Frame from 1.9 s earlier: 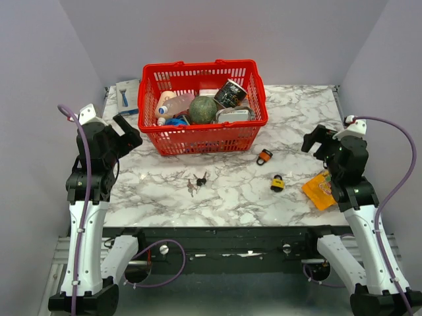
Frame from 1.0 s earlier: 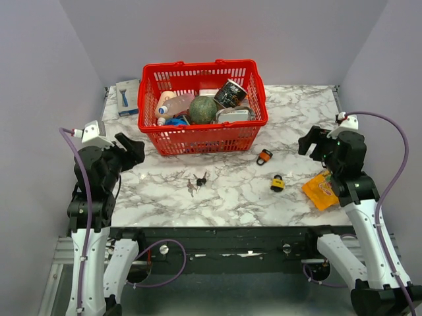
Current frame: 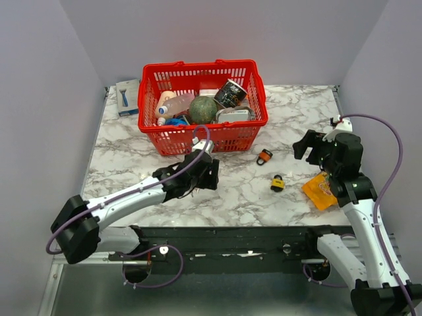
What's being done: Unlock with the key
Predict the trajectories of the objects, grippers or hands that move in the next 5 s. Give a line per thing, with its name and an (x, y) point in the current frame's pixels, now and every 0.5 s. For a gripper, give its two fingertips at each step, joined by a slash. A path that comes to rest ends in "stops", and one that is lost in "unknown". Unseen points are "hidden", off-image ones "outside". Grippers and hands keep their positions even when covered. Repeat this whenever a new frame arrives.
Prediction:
black-headed keys on a ring: hidden hidden hidden (210, 180) (217, 176) (225, 174) (227, 173) (227, 173) (227, 172) hidden hidden
robot's left gripper: (201, 176)/(218, 180) (201, 181)/(214, 185) (202, 182)/(210, 185) (206, 183)/(206, 183) (218, 178)/(218, 178) (223, 173)/(223, 173) (225, 174)/(225, 174) (226, 173)/(226, 173) (225, 173)/(225, 173) (218, 168)/(232, 172) (220, 158)/(235, 168)
robot's right gripper: (295, 144)/(315, 147) (293, 146)/(311, 149) (292, 148)/(310, 151) (290, 149)/(307, 151) (265, 155)/(274, 153) (240, 170)/(247, 167) (235, 169)/(241, 166) (233, 171)/(237, 168) (233, 171)/(233, 171) (232, 162)/(232, 162) (233, 161)/(233, 161)

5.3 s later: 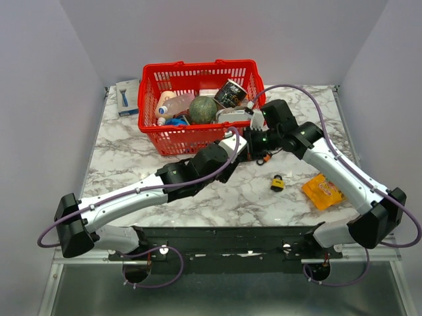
black-headed keys on a ring: hidden hidden hidden (220, 159) (225, 160) (229, 167) (227, 167) (226, 169) (226, 172) stops
robot's left gripper: (223, 158)/(233, 166) (228, 160)/(230, 163) (226, 165)/(226, 165) (215, 151)/(215, 151) (227, 156)/(227, 156) (228, 158)/(228, 158) (227, 159)/(228, 160) (223, 155)/(227, 158) (225, 156)/(225, 157) stops
robot's right gripper: (233, 162)/(233, 162) (232, 160)/(232, 160) (228, 159)/(237, 160) (241, 153)/(250, 151) (235, 162)/(237, 157) (230, 162)/(230, 160) (229, 162)/(229, 162) (230, 167)/(230, 167) stops

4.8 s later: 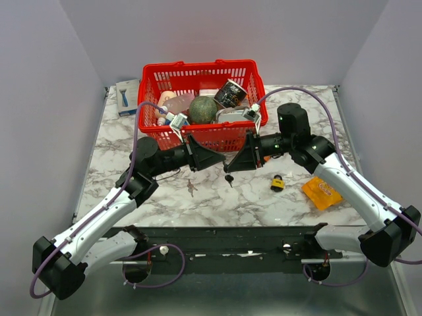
black-headed keys on a ring: (228, 174) (226, 173) (229, 171) (252, 155) (286, 144) (306, 147) (315, 147) (311, 145) (308, 146) (303, 146) (297, 144)
orange and black padlock: (264, 157) (264, 157) (264, 157) hidden hidden hidden hidden (269, 157) (260, 167) (239, 186) (235, 190)
robot's left gripper: (225, 155)/(225, 155) (225, 155)/(225, 155) (224, 155)/(224, 155) (218, 148)/(231, 153) (254, 163)/(268, 172) (257, 163)/(269, 174) (255, 160)/(267, 168) (259, 158)/(265, 163) (254, 166)/(259, 170) (229, 189)/(233, 194) (216, 188)/(229, 201)
robot's right gripper: (228, 170)/(228, 168) (227, 172)/(227, 170) (226, 171)/(226, 171) (252, 151)/(252, 151) (308, 139)/(308, 139) (318, 144)/(318, 144) (317, 145)/(317, 145) (313, 142)/(313, 142) (311, 143)/(311, 143) (304, 144)/(304, 144) (298, 141)/(298, 141)

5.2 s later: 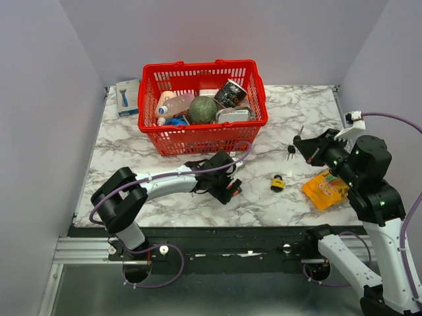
black-headed keys on a ring: (295, 144) (295, 144) (295, 144) (294, 147) (291, 152) (289, 155) (288, 157) (285, 157) (285, 157) (285, 155) (287, 152)
orange and black padlock: (235, 190) (235, 189) (236, 186) (239, 184) (239, 184) (239, 184) (239, 184) (239, 184) hidden hidden (231, 179)
robot's left gripper: (216, 189)/(229, 201) (215, 186)/(227, 195) (215, 177)/(229, 185) (215, 175)/(229, 182) (227, 174)/(244, 177) (237, 175)/(254, 174) (234, 179)/(252, 180) (235, 185)/(251, 187) (227, 189)/(241, 189) (222, 184)/(240, 187) (220, 176)/(237, 181)
robot's right gripper: (296, 141)/(296, 141) (297, 141)/(297, 141) (296, 141)/(296, 141) (296, 144)/(296, 144) (293, 151)/(293, 151) (291, 155)/(291, 155) (290, 155)/(290, 155) (287, 156)/(287, 156) (287, 155)/(287, 155) (287, 153)/(287, 153) (289, 150)/(289, 150)

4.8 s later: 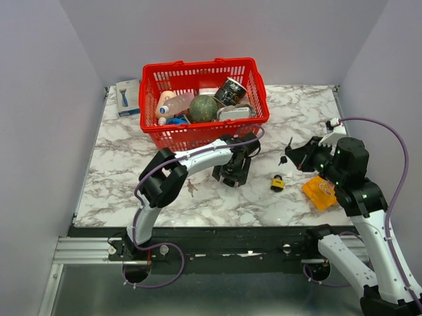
black-headed keys on a ring: (286, 153) (289, 151) (291, 151) (292, 150) (289, 152) (271, 161) (253, 171) (241, 173) (239, 169) stops
orange and black padlock: (231, 180) (231, 178) (232, 177) (232, 177) (232, 174) (231, 163) (229, 152) (231, 145) (233, 148) stops
robot's left gripper: (219, 180)/(237, 184) (223, 173)/(238, 179) (225, 175)/(236, 180) (227, 177)/(235, 180) (233, 170)/(242, 172) (233, 152)/(244, 153) (226, 147)/(235, 143) (227, 143)/(236, 137) (229, 145)/(238, 140) stops
robot's right gripper: (288, 151)/(288, 151) (291, 149)/(291, 149) (292, 149)/(292, 149) (293, 149)/(293, 149) (295, 148)/(295, 148) (280, 153)/(280, 153) (258, 166)/(258, 166) (242, 172)/(242, 172) (239, 168)/(239, 168) stops

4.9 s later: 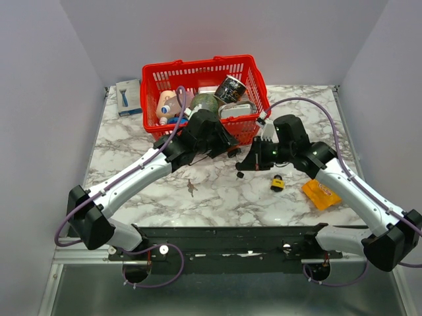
black-headed keys on a ring: (239, 169) (238, 169) (237, 169) (239, 167) (241, 165) (245, 160) (248, 164) (253, 178) (254, 184) (256, 189) (255, 188)
orange and black padlock: (233, 149) (231, 150) (231, 150) (233, 148) (235, 146) (239, 143) (241, 147) (238, 155) (237, 155) (236, 155) (221, 183)
robot's left gripper: (229, 147)/(237, 142) (228, 148)/(236, 143) (227, 148)/(236, 143) (231, 146)/(239, 142) (232, 144)/(241, 140) (236, 144)/(245, 141) (237, 148)/(245, 145) (229, 157)/(238, 154) (224, 164)/(233, 163) (230, 155)/(239, 157) (217, 181)/(227, 183)
robot's right gripper: (240, 167)/(240, 167) (239, 168)/(239, 168) (238, 168)/(238, 168) (240, 165)/(240, 165) (242, 163)/(242, 163) (247, 157)/(247, 157) (250, 162)/(250, 162) (255, 180)/(255, 180) (257, 188)/(257, 188) stops

